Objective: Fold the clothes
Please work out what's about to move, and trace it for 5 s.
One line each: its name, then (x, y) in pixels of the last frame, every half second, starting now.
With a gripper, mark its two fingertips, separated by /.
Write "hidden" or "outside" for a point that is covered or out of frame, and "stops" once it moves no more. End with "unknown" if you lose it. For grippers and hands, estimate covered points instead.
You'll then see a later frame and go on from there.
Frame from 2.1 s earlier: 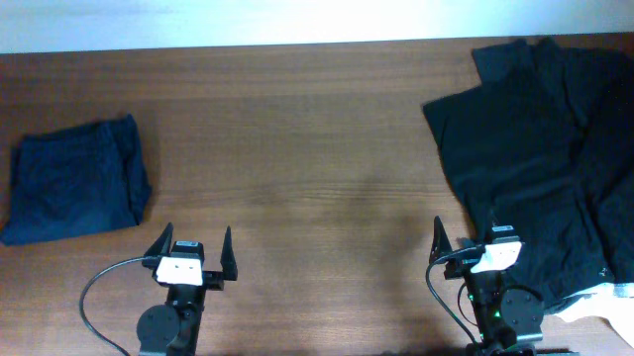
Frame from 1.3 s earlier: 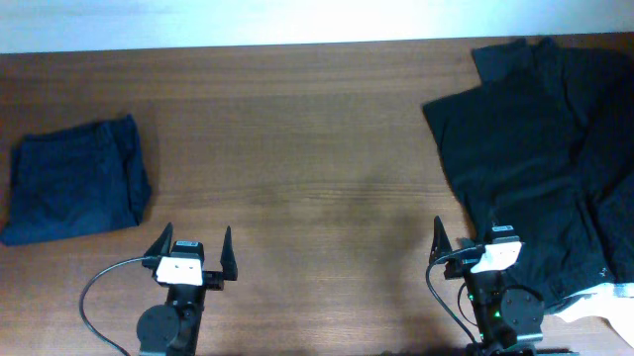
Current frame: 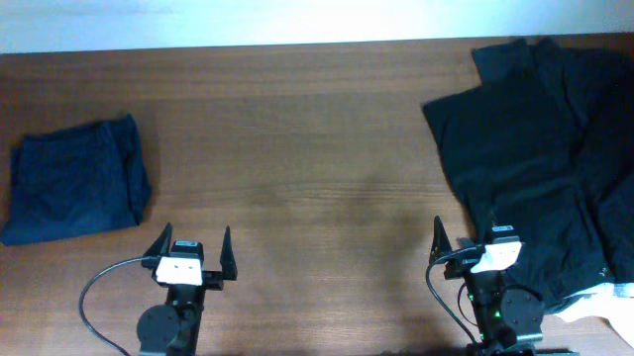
black shorts: (540, 178) (540, 178) (540, 178) (540, 178) (535, 172) (524, 159) (507, 157) (487, 160) (467, 162) (442, 164) (360, 169)
robot's left gripper: (172, 225)/(226, 228) (170, 218)/(226, 224) (183, 194)/(235, 202) (206, 203)/(252, 210) (206, 197)/(253, 205) (207, 197)/(253, 205) (207, 193)/(253, 201) (262, 200)/(301, 208) (358, 233)/(393, 233) (394, 247)/(394, 247) (217, 190)/(217, 190)
robot's right gripper: (438, 218)/(489, 213) (439, 222)/(491, 216) (444, 185)/(496, 184) (442, 158)/(474, 155) (437, 158)/(464, 154) (454, 118)/(455, 118) (322, 94)/(368, 79) (448, 163)/(501, 166) (494, 173)/(547, 189) stops

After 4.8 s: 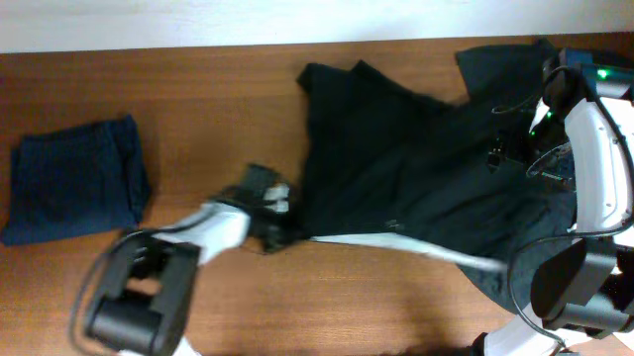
black shorts: (421, 165) (289, 173) (272, 169) (270, 169) (297, 179) (327, 189) (329, 193) (337, 196) (319, 166) (317, 172) (317, 177)
robot's left gripper: (314, 238)/(314, 238) (164, 158)/(164, 158) (173, 229)/(200, 207) (236, 295)/(265, 281) (238, 294)/(268, 279) (226, 241)/(251, 227) (219, 207)/(243, 194) (244, 189)/(248, 187) (205, 145)/(230, 131) (228, 258)/(269, 239) (244, 283)/(244, 283)
robot's right gripper: (493, 171)/(546, 187) (488, 166)/(539, 184) (448, 155)/(485, 167) (420, 165)/(444, 174) (427, 181)/(427, 181) (496, 220)/(497, 220) (496, 250)/(497, 251) (500, 251)/(501, 252) (462, 239)/(492, 249) (454, 228)/(490, 240) (454, 224)/(489, 235)

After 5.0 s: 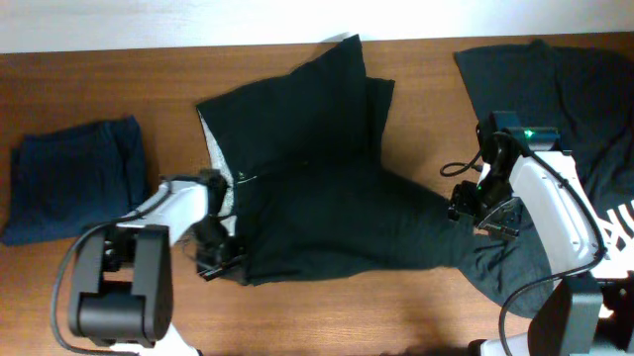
black shorts: (317, 177) (293, 200) (293, 200) (295, 198) (312, 190) (317, 188) (317, 189) (317, 189) (317, 183) (318, 174) (318, 168)
robot's left gripper: (244, 283)/(244, 283) (190, 283)/(190, 283) (192, 281)/(192, 281) (192, 281)/(192, 281) (204, 260)/(205, 260) (204, 250)/(212, 245) (208, 264)/(208, 264) (208, 266)/(208, 266) (208, 265)/(208, 265) (204, 259)/(204, 259) (196, 254)/(196, 254)
robot's right gripper: (454, 224)/(489, 235) (392, 145)/(418, 150) (364, 114)/(386, 119) (379, 115)/(379, 115) (454, 135)/(464, 140) (487, 186)/(499, 193) (404, 286)/(426, 304) (410, 303)/(431, 322) (400, 305)/(419, 322) (421, 273)/(421, 274) (474, 214)/(475, 215)

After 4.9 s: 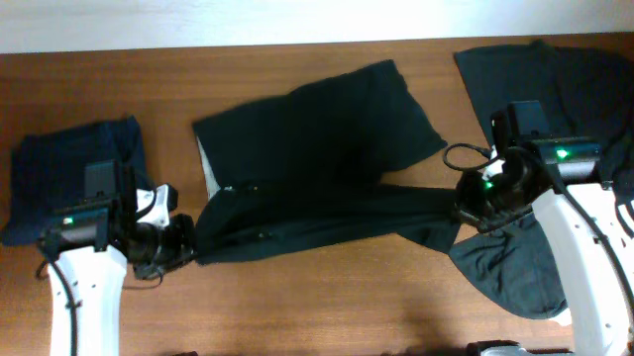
black shorts: (319, 167) (314, 174) (309, 180) (307, 177) (305, 179) (349, 194) (349, 195) (354, 194) (365, 192) (365, 192) (357, 194)
robot's left gripper: (199, 254)/(199, 254) (192, 225)/(192, 225) (195, 207)/(195, 207) (164, 213)/(189, 188) (186, 243)/(215, 218) (186, 239)/(215, 215) (185, 238)/(214, 214) (185, 238)/(214, 214) (183, 237)/(218, 210) (234, 215)/(268, 201) (260, 213)/(261, 213)
robot's right gripper: (463, 218)/(463, 218) (459, 142)/(459, 142) (405, 118)/(405, 118) (406, 109)/(433, 113) (430, 161)/(431, 162) (469, 193)/(486, 199) (424, 140)/(448, 145) (431, 126)/(431, 126) (438, 163)/(474, 168) (445, 166)/(487, 174) (445, 173)/(451, 173)

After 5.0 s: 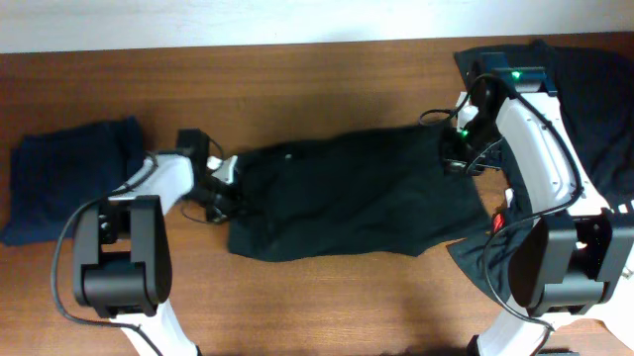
black shorts: (357, 194) (318, 194) (287, 195) (296, 199) (316, 200) (327, 200) (326, 197) (328, 200) (350, 218) stops
robot's left gripper: (260, 213)/(261, 213) (216, 186)/(216, 186) (215, 179)/(215, 179) (215, 179)/(216, 179) (283, 175)/(284, 175) (337, 177)/(350, 178) (288, 137)/(315, 134) (274, 144)/(301, 139) (253, 234)/(284, 226) (290, 144)/(314, 145) (305, 153)/(325, 154)
robot's right gripper: (445, 173)/(451, 173) (321, 208)/(321, 208) (278, 244)/(278, 244) (388, 197)/(389, 197) (396, 218)/(396, 218) (394, 220)/(395, 220) (410, 196)/(417, 197) (340, 220)/(347, 219) (401, 211)/(415, 208) (411, 197)/(425, 195) (412, 201)/(426, 199)

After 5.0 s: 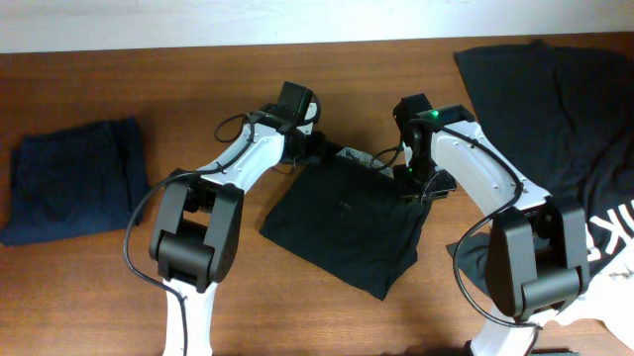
black shorts: (350, 218) (350, 218) (359, 223) (270, 182) (130, 161) (99, 159) (86, 168) (86, 175) stops
robot's left gripper: (305, 153)/(325, 154) (275, 151)/(312, 155) (309, 208)/(322, 209) (232, 173)/(232, 173) (86, 133)/(87, 133) (46, 140)/(46, 140) (20, 170)/(34, 163) (129, 140)/(173, 123) (185, 215)/(235, 209) (156, 233)/(214, 232) (154, 235)/(213, 234)
robot's right gripper: (412, 201)/(426, 199) (428, 187)/(446, 186) (435, 192)/(453, 191) (436, 192)/(454, 191) (436, 193)/(454, 192) (436, 194)/(454, 192) (436, 194)/(455, 193) (416, 193)/(460, 192) (426, 211)/(474, 220) (441, 231)/(491, 230) (436, 231)/(484, 232)

